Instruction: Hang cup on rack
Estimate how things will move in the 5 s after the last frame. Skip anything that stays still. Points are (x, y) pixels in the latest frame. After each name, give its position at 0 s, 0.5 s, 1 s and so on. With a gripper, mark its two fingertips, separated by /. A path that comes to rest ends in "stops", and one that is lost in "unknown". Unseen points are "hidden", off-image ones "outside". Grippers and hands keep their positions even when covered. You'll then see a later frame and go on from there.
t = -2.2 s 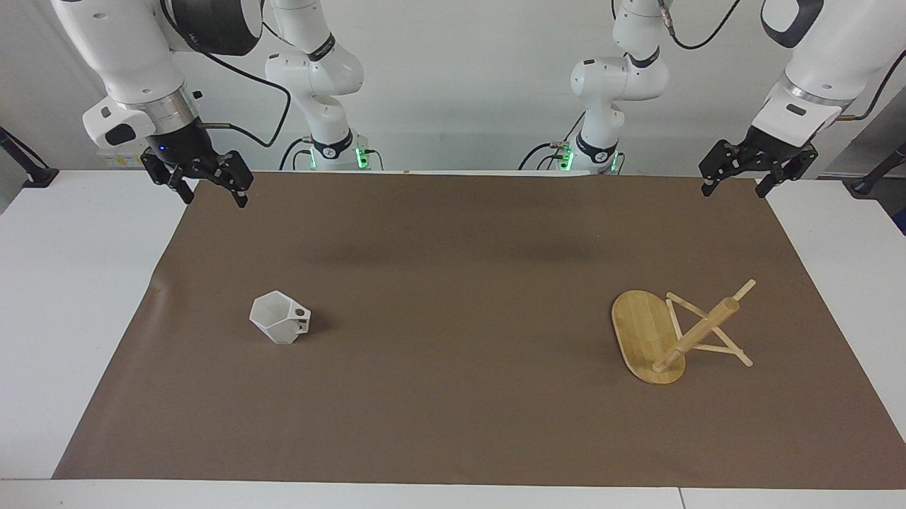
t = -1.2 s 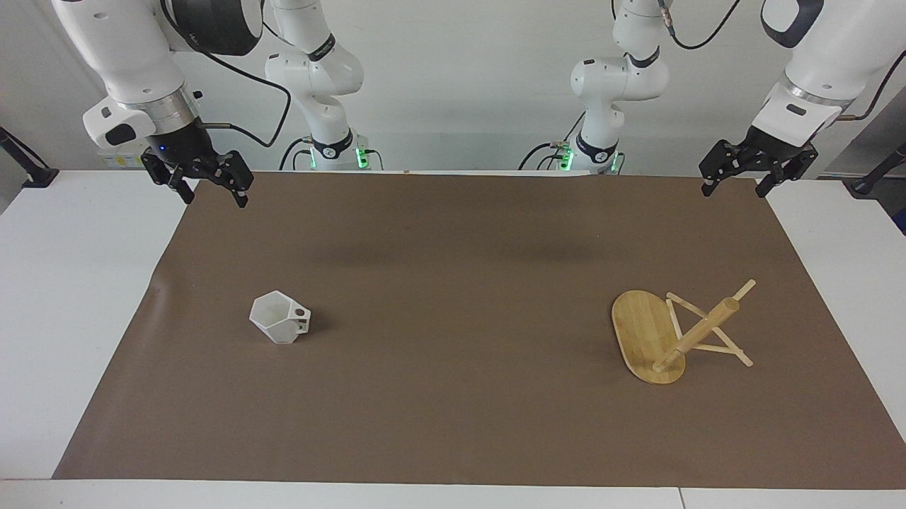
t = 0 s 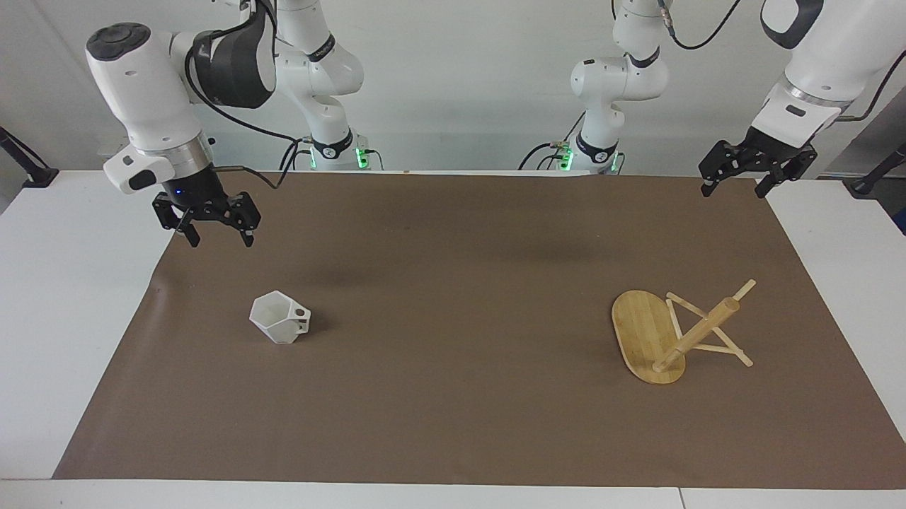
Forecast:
white hexagonal cup: (280, 317) (280, 317) (280, 317) (280, 317) (280, 317) (281, 317) (281, 319) (279, 328) (286, 322) (309, 300) (356, 266)
robot's right gripper: (198, 244)/(248, 243) (206, 282)/(254, 281) (215, 306)/(262, 305) (224, 316)/(269, 315) (230, 322)/(274, 321) (237, 324)/(271, 323) (243, 325)/(265, 325) (252, 325)/(257, 325) (253, 324)/(258, 324) (275, 299)/(280, 299) (322, 269)/(327, 268)

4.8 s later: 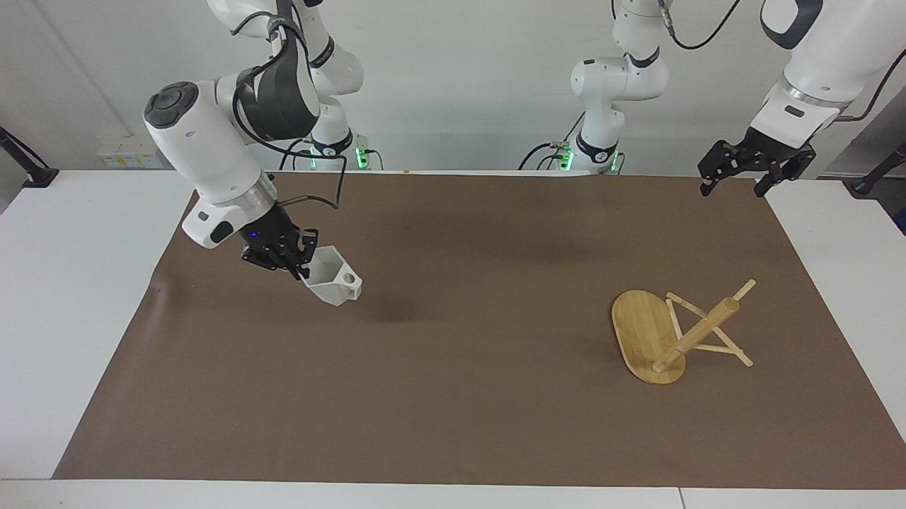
white hexagonal cup: (331, 276) (398, 249) (463, 211) (513, 184) (548, 172) (559, 168) (566, 164) stops
robot's left gripper: (708, 191)/(758, 191) (705, 189)/(755, 189) (675, 186)/(723, 201) (626, 182)/(664, 214) (591, 173)/(617, 212) (582, 164)/(601, 203) (608, 167)/(629, 206) (610, 174)/(630, 214) (588, 172)/(605, 214) (574, 167)/(586, 208) (572, 153)/(584, 194)
robot's right gripper: (302, 276)/(307, 275) (371, 253)/(375, 251) (434, 221)/(438, 218) (480, 196)/(483, 192) (515, 187)/(518, 183) (522, 183)/(526, 180) (536, 176)/(540, 172) stops

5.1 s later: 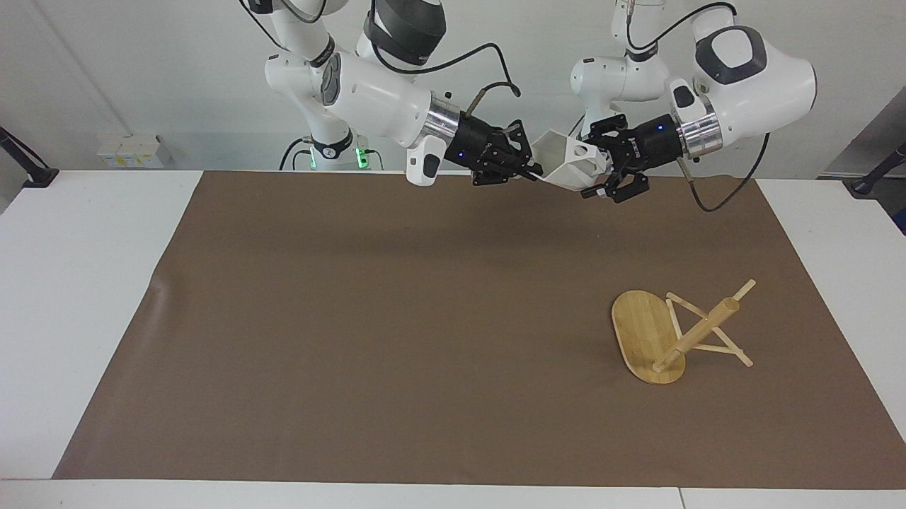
white hexagonal cup: (569, 160) (569, 158) (569, 158) (569, 157) (566, 156) (568, 164) (574, 205) (581, 240) (590, 256) (593, 269) (613, 284)
robot's left gripper: (572, 153)/(584, 193) (570, 160)/(579, 192) (569, 161)/(578, 191) (568, 160)/(577, 190) (568, 158)/(576, 188) (570, 165)/(580, 195) (579, 197)/(596, 225) (583, 230)/(608, 253) (592, 238)/(620, 257) (594, 251)/(623, 270) (610, 267)/(643, 283)
robot's right gripper: (537, 175)/(540, 172) (537, 174)/(540, 171) (537, 174)/(540, 171) (534, 176)/(542, 168) (517, 186)/(550, 154) (490, 205)/(525, 174) (428, 241)/(468, 215) (318, 275)/(365, 263) (229, 260)/(279, 256) (209, 224)/(257, 222) (201, 200)/(248, 198)

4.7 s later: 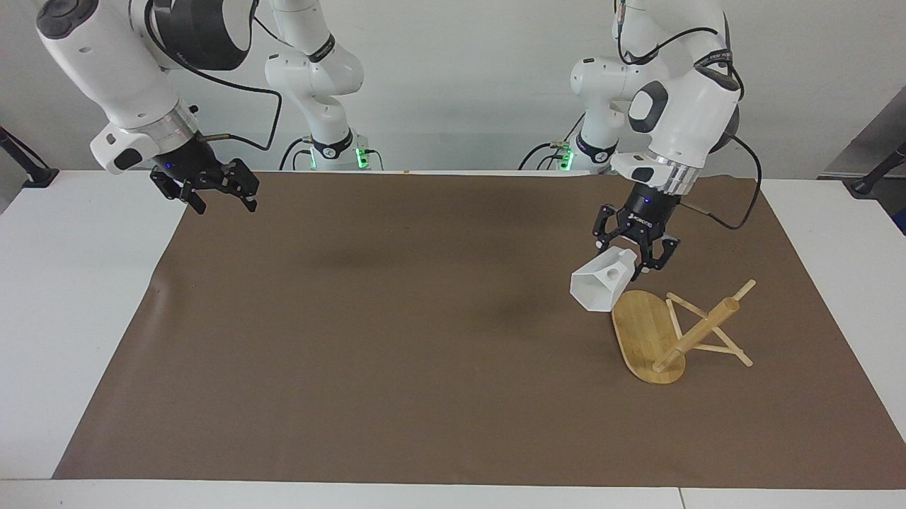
white hexagonal cup: (603, 280) (621, 288) (640, 294) (650, 295) (653, 297) (658, 308) (674, 316) (674, 318) (675, 326) stops
robot's left gripper: (601, 261)/(633, 279) (612, 270)/(645, 285) (620, 275)/(655, 286) (620, 279)/(652, 284) (618, 280)/(649, 284) (623, 290)/(654, 294) (639, 298)/(670, 301) (638, 300)/(667, 300) (636, 290)/(678, 291) (641, 267)/(687, 269) (646, 203)/(696, 206)
robot's right gripper: (205, 211)/(252, 208) (196, 192)/(244, 190) (186, 187)/(236, 186) stops

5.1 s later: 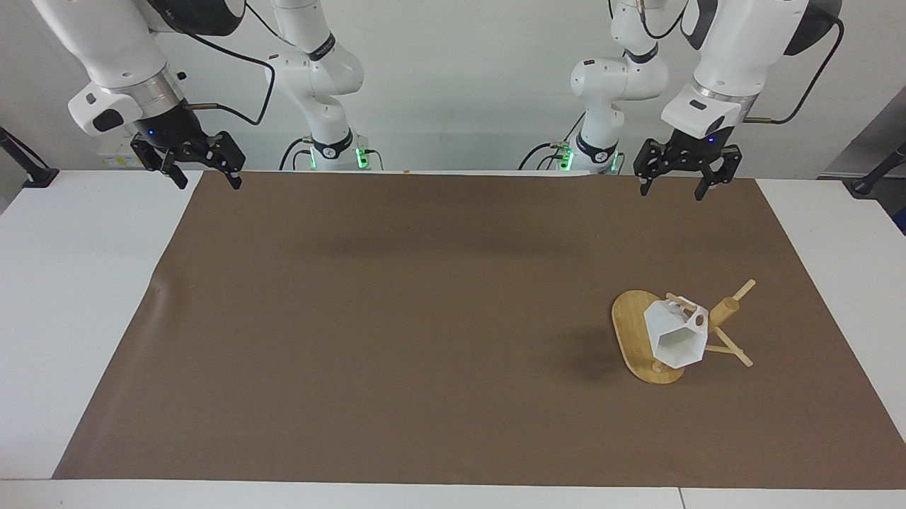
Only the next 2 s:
robot's left gripper: (647, 191)/(697, 195) (659, 175)/(713, 179) stops

